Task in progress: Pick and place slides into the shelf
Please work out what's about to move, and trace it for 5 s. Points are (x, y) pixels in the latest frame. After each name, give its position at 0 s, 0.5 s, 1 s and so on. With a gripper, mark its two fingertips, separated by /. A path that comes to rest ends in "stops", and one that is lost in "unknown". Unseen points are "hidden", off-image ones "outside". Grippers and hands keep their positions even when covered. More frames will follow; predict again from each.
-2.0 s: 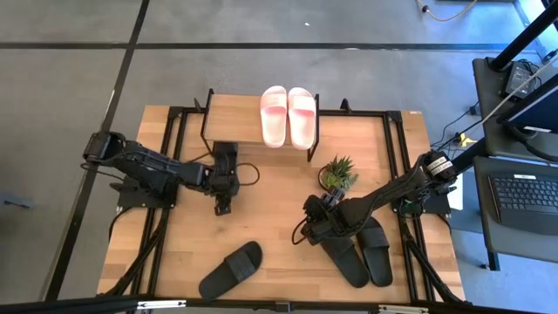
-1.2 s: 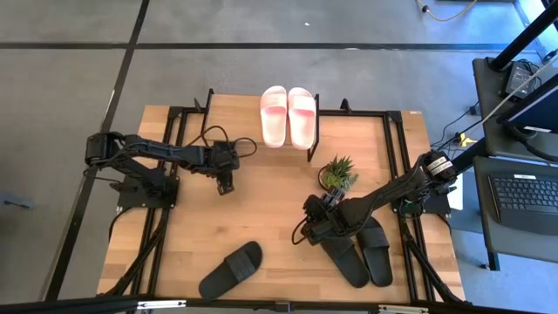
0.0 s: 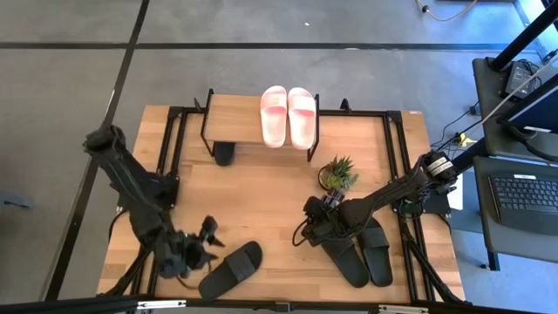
black slide sandal: (231, 270) (231, 270) (229, 263) (228, 256) (226, 249) (242, 188) (248, 171) (248, 163) stops
robot's left gripper: (225, 247)/(219, 257) (234, 260)/(228, 269) (237, 257)/(231, 265) (236, 258)/(233, 262) (232, 233)/(232, 233) (240, 172)/(240, 172) (244, 157)/(244, 157) (244, 151)/(244, 151) (243, 149)/(244, 151) (242, 148)/(246, 154) (248, 166)/(251, 173)
robot's right gripper: (308, 215)/(315, 205) (307, 215)/(314, 205) (306, 215)/(312, 206) (306, 215)/(312, 206) (305, 214)/(311, 204) (303, 206)/(310, 197) stops

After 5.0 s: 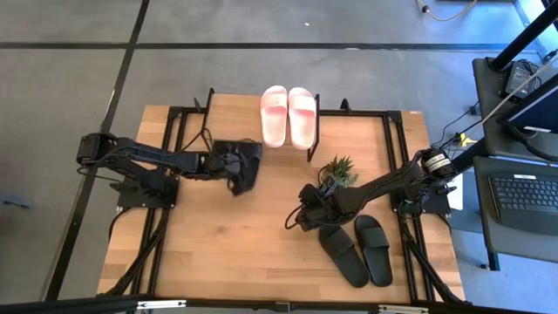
black slide sandal: (248, 161) (248, 161) (249, 154) (250, 143) stops
robot's left gripper: (248, 166)/(251, 173) (246, 206)/(244, 214) (246, 186)/(248, 193) (249, 173)/(251, 180) (254, 189)/(253, 197) (236, 177)/(232, 185) (235, 178)/(235, 185) (241, 180)/(242, 186) (250, 174)/(253, 180) (250, 171)/(254, 177) (250, 169)/(254, 175)
robot's right gripper: (304, 202)/(311, 193) (304, 206)/(311, 197) (304, 206)/(311, 197) (304, 206)/(311, 197) (309, 208)/(316, 197) (329, 233)/(333, 220) (336, 243)/(338, 229) (333, 237)/(336, 224) stops

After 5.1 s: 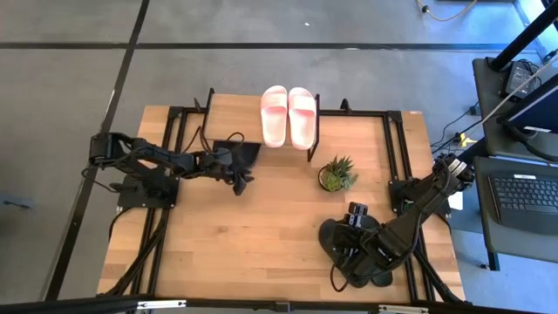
black slide sandal: (344, 253) (344, 253) (344, 253) (341, 251) (339, 248) (321, 246) (296, 220) (278, 188) stops
robot's left gripper: (253, 174)/(255, 179) (251, 217)/(248, 224) (254, 209)/(250, 219) (247, 194)/(246, 204) (248, 194)/(246, 204) (248, 194)/(246, 204) (247, 195)/(244, 205) (239, 184)/(237, 194) stops
robot's right gripper: (333, 237)/(336, 224) (338, 246)/(338, 233) (347, 256)/(346, 243) (344, 254)/(342, 242) (339, 245)/(339, 242) (329, 236)/(329, 236) (295, 204)/(295, 204) (284, 177)/(284, 177) (283, 179)/(283, 179) (278, 182)/(280, 179) (276, 187)/(282, 177)

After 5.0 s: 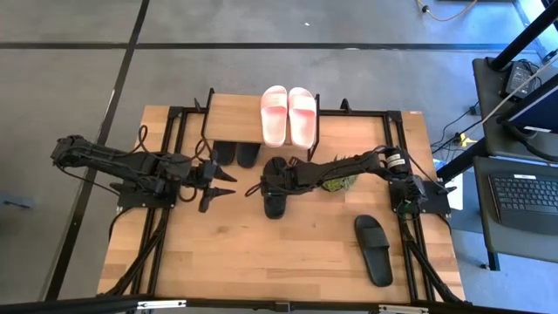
black slide sandal: (275, 188) (275, 188) (275, 188) (275, 188) (275, 188) (275, 188) (275, 185) (275, 180) (276, 171) (277, 148) (278, 147)
robot's left gripper: (237, 182)/(236, 191) (237, 198)/(234, 207) (251, 216)/(248, 225) (258, 224)/(255, 232) (258, 223)/(256, 232) (265, 219)/(263, 228) (281, 229)/(279, 237) (276, 227)/(275, 236) (279, 203)/(280, 211) (278, 178)/(280, 185) (282, 197)/(281, 204)
robot's right gripper: (276, 187)/(282, 177) (277, 183)/(282, 169) (285, 216)/(287, 200) (266, 253)/(263, 237) (287, 240)/(283, 225) (343, 216)/(336, 200) (352, 212)/(343, 198) (351, 212)/(343, 199) (348, 210)/(341, 196) stops

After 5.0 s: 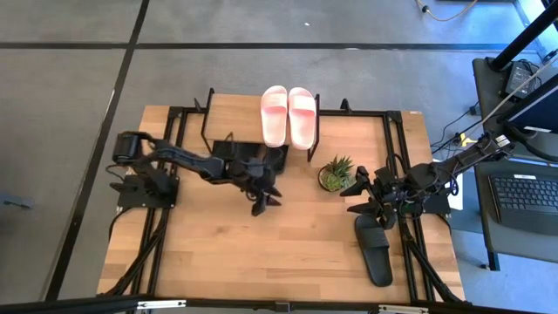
robot's left gripper: (282, 197)/(281, 204) (255, 173)/(251, 182) (216, 169)/(212, 178) (233, 179)/(232, 187) (249, 188)/(249, 195) (268, 188)/(268, 195) (278, 181)/(279, 187) (274, 175)/(276, 182) (274, 172)/(276, 179) (275, 178)/(277, 184) (273, 189)/(270, 196)

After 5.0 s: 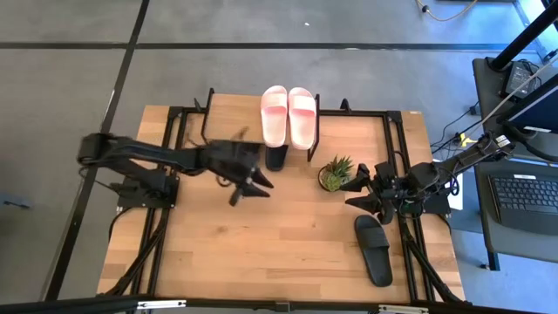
black slide sandal: (373, 250) (373, 250) (373, 250) (373, 250) (373, 250) (373, 250) (373, 249) (356, 262) (323, 231) (305, 205) (296, 192)
robot's left gripper: (273, 189)/(270, 196) (230, 178)/(224, 187) (211, 180)/(205, 189) (216, 175)/(211, 184) (216, 173)/(212, 182) (216, 173)/(212, 182) (216, 173)/(212, 182) (216, 173)/(212, 182) (216, 173)/(212, 182) (219, 176)/(215, 185) (219, 177)/(216, 185)
robot's right gripper: (346, 201)/(340, 189) (343, 189)/(339, 177) (333, 180)/(335, 165) (351, 237)/(352, 222) (371, 261)/(369, 245) (375, 252)/(376, 238) (375, 243)/(376, 239) (363, 254)/(363, 253) (324, 220)/(324, 219) (308, 190)/(308, 189) (302, 181)/(302, 181)

